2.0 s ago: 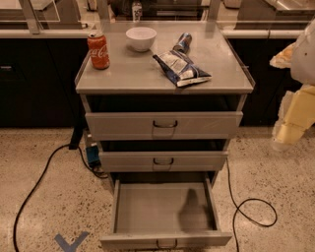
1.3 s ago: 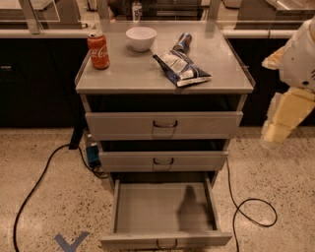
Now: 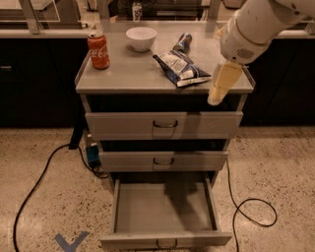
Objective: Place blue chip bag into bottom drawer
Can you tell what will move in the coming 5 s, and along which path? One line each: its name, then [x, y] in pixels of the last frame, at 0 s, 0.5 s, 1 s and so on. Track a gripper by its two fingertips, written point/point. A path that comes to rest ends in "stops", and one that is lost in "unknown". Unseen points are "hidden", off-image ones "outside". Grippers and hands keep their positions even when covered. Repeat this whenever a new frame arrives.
robot gripper: [213, 102]/[217, 33] [207, 82]/[217, 24] [201, 76]/[214, 27] [194, 74]/[209, 30] [189, 76]/[203, 32] [182, 79]/[195, 37] [176, 84]/[187, 42] [173, 87]/[185, 46] [172, 89]/[183, 50] [171, 91]/[182, 53] [170, 91]/[181, 56]

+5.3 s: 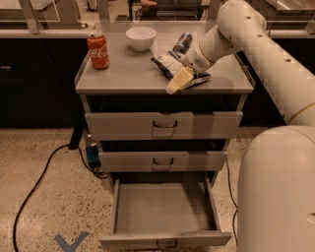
blue chip bag: [180, 70] [177, 70] [173, 69] [168, 64] [165, 57] [166, 73] [167, 78] [163, 97] [160, 116] [159, 137] [160, 151]
robot gripper: [169, 92]/[180, 59] [170, 84]/[176, 66] [171, 75]/[174, 64] [170, 64]/[173, 55] [167, 57]/[171, 47] [171, 74]/[172, 64] [173, 79]/[173, 70] [170, 99]/[170, 90] [166, 119]/[166, 111] [165, 141]/[165, 133] [168, 156]/[167, 147]

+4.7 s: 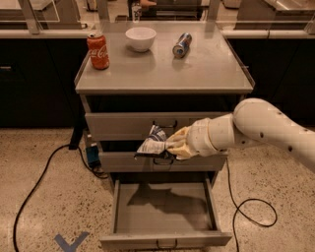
blue chip bag: [160, 146] [160, 152] [158, 156] [161, 171] [163, 187] [164, 197] [163, 199] [159, 199] [157, 200] [159, 202] [160, 204]
robot gripper: [167, 150]/[166, 142] [168, 157]/[167, 149] [166, 160]/[165, 153] [169, 176]/[168, 168] [171, 192]/[170, 184] [172, 203]/[171, 195] [171, 205]/[170, 197] [167, 205]/[166, 198] [164, 207]/[163, 199] [164, 209]/[164, 201] [165, 210]/[165, 203]

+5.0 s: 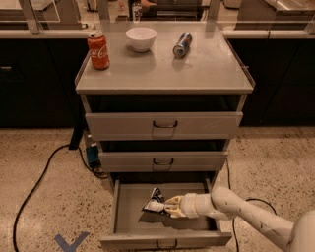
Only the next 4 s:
blue chip bag: [160, 204] [161, 206] [160, 206] [162, 208] [165, 210] stops
robot gripper: [165, 210]/[165, 203] [166, 210]/[166, 204] [165, 210]/[165, 203] [166, 211]/[166, 205] [168, 211]/[168, 206] stops

